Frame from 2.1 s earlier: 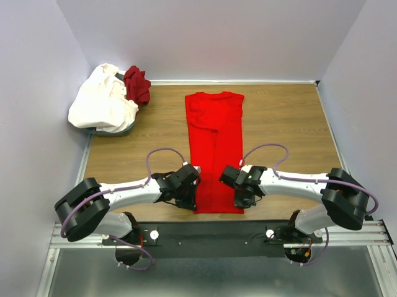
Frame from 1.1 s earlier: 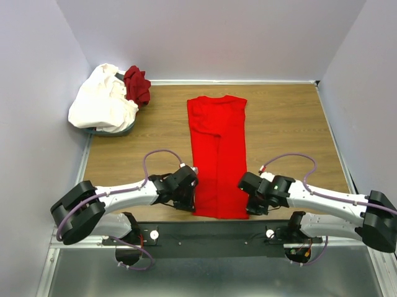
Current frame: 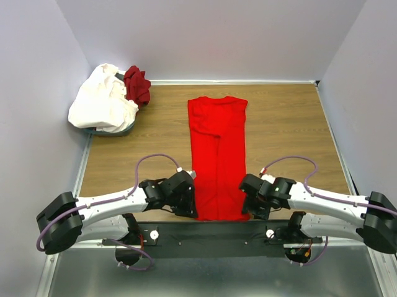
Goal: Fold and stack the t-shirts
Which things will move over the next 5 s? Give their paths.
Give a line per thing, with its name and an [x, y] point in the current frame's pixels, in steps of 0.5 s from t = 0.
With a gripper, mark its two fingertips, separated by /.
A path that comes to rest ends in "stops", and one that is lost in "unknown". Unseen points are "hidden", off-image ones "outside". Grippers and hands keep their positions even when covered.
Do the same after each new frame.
bright red t-shirt: [219, 157] [219, 157] [219, 157] [219, 155] [218, 150] [218, 144] [219, 140] [219, 137] stops
robot's left gripper: [194, 216]/[198, 216] [189, 219]/[199, 219] [195, 219]/[198, 220] [197, 219]/[197, 219] [205, 201]/[205, 201] [199, 177]/[199, 177] [202, 158]/[202, 158] [199, 147]/[199, 147] [197, 145]/[198, 145] [185, 140]/[201, 138] [186, 156]/[201, 155]
robot's right gripper: [242, 212]/[254, 216] [242, 214]/[251, 217] [245, 215]/[245, 215] [244, 215]/[244, 215] [239, 199]/[239, 199] [242, 172]/[242, 172] [246, 153]/[246, 153] [243, 142]/[243, 142] [241, 141]/[241, 141] [230, 127]/[245, 128] [231, 141]/[246, 143]

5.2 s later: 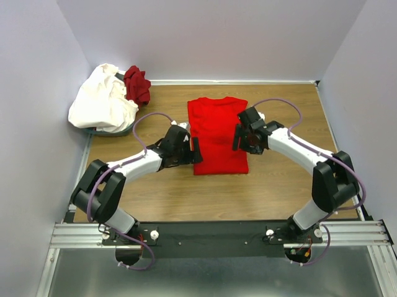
bright red t-shirt: [219, 136] [219, 136] [219, 136] [218, 135] [218, 136] [218, 138] [222, 146] [224, 152] stops
robot's left gripper: [187, 160]/[202, 159] [185, 168]/[200, 167] [185, 170]/[200, 169] [188, 170]/[200, 169] [198, 174]/[198, 174] [196, 173]/[196, 173] [200, 172]/[200, 172] [203, 173]/[203, 173] [203, 163]/[203, 163] [199, 150]/[199, 150] [198, 143]/[198, 143]
robot's right gripper: [235, 149]/[250, 152] [240, 166]/[251, 169] [242, 171]/[249, 173] [241, 170]/[246, 171] [243, 170]/[243, 170] [246, 168]/[246, 168] [255, 164]/[255, 164] [263, 161]/[263, 161] [259, 150]/[259, 150] [252, 137]/[252, 137] [250, 132]/[250, 132]

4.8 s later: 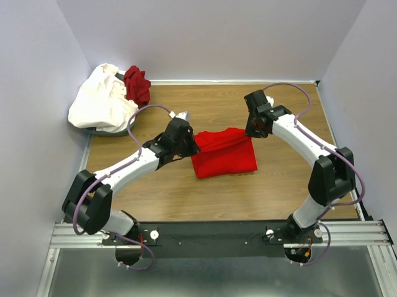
bright red t-shirt: [224, 153] [224, 150] [225, 147] [225, 147] [225, 147] [225, 147] [224, 149] [236, 137] [258, 124] [282, 106] [294, 103]
robot's left gripper: [199, 149]/[199, 149] [188, 139]/[197, 137] [175, 123]/[192, 119] [180, 147]/[196, 144] [187, 152]/[202, 149] [194, 152]/[207, 150] [197, 153]/[210, 151] [193, 146]/[208, 144] [186, 152]/[201, 150] [178, 154]/[195, 152] [173, 160]/[190, 157]
robot's right gripper: [251, 135]/[251, 135] [245, 127]/[247, 127] [239, 111]/[256, 115] [244, 137]/[260, 142] [243, 144]/[257, 148] [239, 144]/[246, 147] [239, 149]/[239, 149] [255, 135]/[255, 135] [278, 123]/[278, 123] [301, 110]/[301, 110] [310, 108]/[310, 108]

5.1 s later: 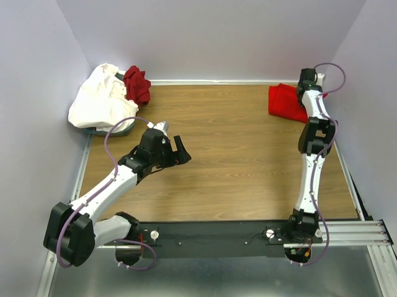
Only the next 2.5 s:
robot's left gripper: [173, 160]/[190, 157] [169, 160]/[186, 156] [161, 154]/[179, 150] [154, 148]/[172, 144] [148, 143]/[168, 139] [145, 140]/[165, 136]
robot's right gripper: [313, 109]/[313, 109] [310, 105]/[327, 109] [308, 97]/[327, 104] [261, 118]/[280, 122] [248, 145]/[267, 148] [249, 145]/[268, 148]

